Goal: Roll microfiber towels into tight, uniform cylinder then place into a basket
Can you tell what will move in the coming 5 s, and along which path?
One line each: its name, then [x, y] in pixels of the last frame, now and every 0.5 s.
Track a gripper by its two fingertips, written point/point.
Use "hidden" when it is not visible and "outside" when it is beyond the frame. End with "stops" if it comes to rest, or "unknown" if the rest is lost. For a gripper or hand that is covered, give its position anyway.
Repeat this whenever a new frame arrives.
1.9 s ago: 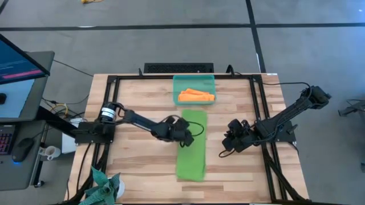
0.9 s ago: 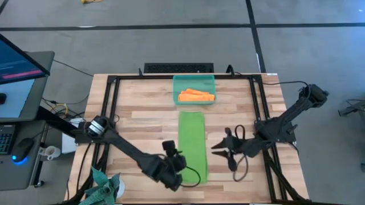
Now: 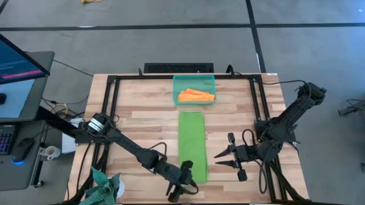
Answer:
green microfiber towel: [192, 147] [192, 147] [192, 147] [192, 147] [192, 147] [192, 147] [190, 148] [191, 148] [191, 153] [192, 156] [192, 151]
robot's left gripper: [197, 187]/[194, 194] [187, 169]/[186, 176] [180, 167]/[180, 174] [179, 170]/[178, 177] [181, 171]/[180, 180] [184, 174]/[181, 183] [186, 175]/[184, 184] [186, 175]/[186, 178] [185, 186]/[185, 186] [181, 183]/[181, 183] [178, 151]/[178, 151]
robot's right gripper: [216, 164]/[214, 158] [216, 167]/[214, 161] [207, 176]/[205, 171] [202, 182]/[200, 175] [203, 182]/[201, 172] [204, 183]/[201, 174] [205, 179]/[202, 170] [204, 176]/[203, 173] [205, 185]/[205, 184] [205, 182]/[205, 182] [202, 150]/[202, 150]

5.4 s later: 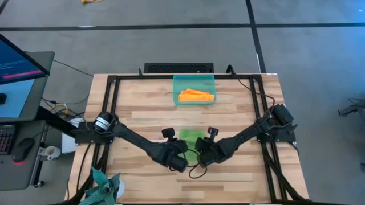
robot's left gripper: [178, 141]/[178, 141] [178, 142]/[178, 144] [175, 142]/[175, 147] [174, 144]/[175, 149] [175, 143]/[176, 148] [184, 155]/[184, 160] [173, 170]/[173, 174] [180, 164]/[179, 168] [184, 161]/[183, 165] [184, 157]/[183, 164] [183, 155]/[182, 162]
robot's right gripper: [201, 142]/[201, 141] [201, 142]/[201, 141] [200, 138]/[201, 135] [201, 131]/[204, 125] [217, 127]/[219, 123] [214, 151]/[215, 148] [204, 171]/[204, 168] [200, 167]/[200, 163] [200, 163]/[200, 159] [202, 170]/[201, 160] [201, 169]/[200, 160]

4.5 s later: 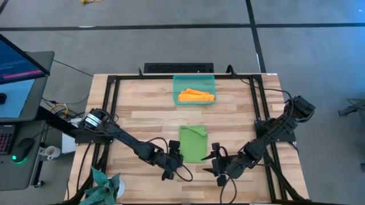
green microfiber towel: [193, 144] [193, 143] [193, 143] [191, 146] [189, 149] [187, 153] [187, 158] [186, 156] [186, 152] [184, 153] [182, 153]
robot's left gripper: [184, 157]/[183, 164] [183, 155]/[182, 162] [182, 156]/[182, 163] [181, 158]/[181, 165] [179, 163]/[179, 164] [178, 173]/[178, 174] [176, 178]/[176, 178] [176, 175]/[176, 176] [177, 174]/[177, 175] [175, 172]/[176, 175] [170, 176]/[171, 180]
robot's right gripper: [202, 170]/[201, 160] [201, 169]/[200, 160] [200, 165]/[199, 157] [199, 161]/[199, 155] [199, 158]/[199, 158] [199, 173]/[199, 172] [200, 178]/[200, 177] [199, 174]/[199, 173] [197, 163]/[197, 163] [196, 161]/[196, 160] [196, 160]/[196, 160]

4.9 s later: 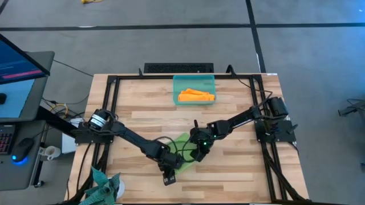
green microfiber towel: [182, 153] [182, 152] [182, 150] [182, 150] [184, 147] [184, 147] [185, 146] stops
robot's left gripper: [171, 174]/[171, 178] [181, 179]/[181, 182] [184, 176]/[184, 179] [183, 168]/[183, 170] [178, 160]/[178, 162] [175, 157]/[175, 160] stops

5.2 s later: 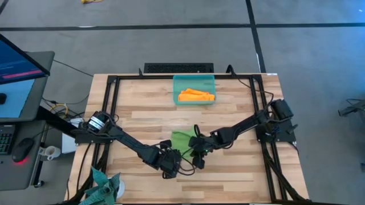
green microfiber towel: [184, 143] [184, 143] [185, 144] [187, 147] [188, 147] [188, 147] [188, 151] [188, 154] stops
robot's left gripper: [175, 158]/[176, 161] [175, 158]/[176, 161] [175, 158]/[175, 164] [175, 155]/[175, 161] [182, 159]/[182, 166] [180, 157]/[180, 164] [177, 158]/[177, 164] [178, 166]/[178, 173] stops
robot's right gripper: [190, 156]/[190, 156] [194, 151]/[194, 151] [195, 152]/[195, 152] [197, 157]/[197, 157] [197, 157]/[197, 157] [197, 158]/[197, 157] [198, 160]/[198, 160] [199, 168]/[199, 164] [204, 164]/[204, 158] [207, 171]/[206, 165] [205, 171]/[204, 162]

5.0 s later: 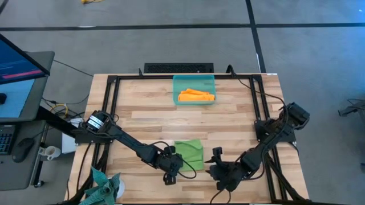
robot's left gripper: [178, 166]/[178, 172] [178, 166]/[178, 172] [178, 166]/[178, 172] [178, 166]/[178, 172] [178, 166]/[179, 172] [179, 164]/[179, 170] [180, 163]/[179, 170] [180, 163]/[179, 170] [179, 159]/[178, 166] [177, 170]/[176, 171] [176, 179]/[176, 179]
robot's right gripper: [205, 171]/[204, 162] [208, 173]/[206, 164] [202, 177]/[200, 169] [200, 171]/[198, 163] [199, 170]/[198, 162] [199, 166]/[198, 163] [199, 166]/[199, 164] [198, 166]/[197, 165] [197, 166]/[197, 165] [197, 172]/[197, 170] [200, 188]/[200, 187]

